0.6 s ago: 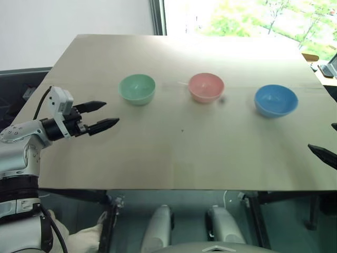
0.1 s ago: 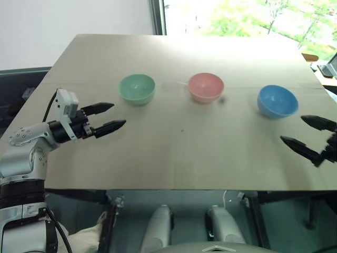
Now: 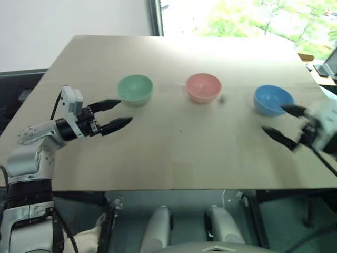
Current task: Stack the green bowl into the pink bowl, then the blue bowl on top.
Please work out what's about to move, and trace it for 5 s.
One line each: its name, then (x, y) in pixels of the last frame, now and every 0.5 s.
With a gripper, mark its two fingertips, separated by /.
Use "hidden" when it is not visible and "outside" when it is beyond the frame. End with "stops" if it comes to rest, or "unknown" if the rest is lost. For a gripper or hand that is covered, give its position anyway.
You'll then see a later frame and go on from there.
green bowl: (137, 90) (134, 90) (131, 90) (130, 90) (130, 90) (134, 90) (134, 90) (134, 90) (134, 90) (131, 79) (163, 91)
pink bowl: (205, 88) (198, 85) (191, 82) (187, 80) (192, 77) (190, 98) (188, 113) (186, 125) stops
left gripper: (122, 101)/(133, 118) (123, 102)/(134, 120) (124, 103)/(136, 121) (125, 105)/(137, 123) (126, 106)/(139, 125) (130, 106)/(143, 124) (134, 105)/(147, 123) (137, 102)/(148, 119) (135, 92)/(142, 102) (136, 90)/(139, 95) (164, 105)/(167, 110)
right gripper: (280, 107)/(261, 127) (246, 99)/(232, 115) (212, 92)/(204, 103) (190, 89)/(187, 96) (193, 91)/(191, 96) (210, 103)/(203, 110) (236, 101)/(224, 115) (254, 98)/(237, 117) (240, 90)/(223, 112) (238, 92)/(220, 115) (258, 100)/(238, 120)

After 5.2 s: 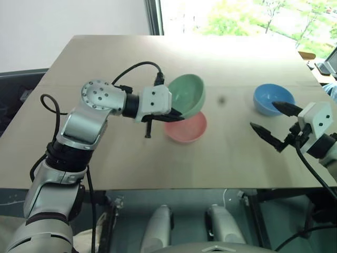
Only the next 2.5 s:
green bowl: (185, 97) (184, 123) stops
blue bowl: (275, 100) (275, 100) (272, 100) (255, 84) (217, 81) (196, 108)
left gripper: (182, 114)/(185, 119) (187, 108)/(185, 134) (156, 89)/(165, 111) (151, 94)/(162, 116) (143, 96)/(155, 116) (141, 96)/(153, 116)
right gripper: (271, 103)/(250, 123) (275, 98)/(251, 118) (266, 104)/(255, 115) (249, 95)/(238, 102) (213, 93)/(202, 102) (197, 96)/(185, 116)

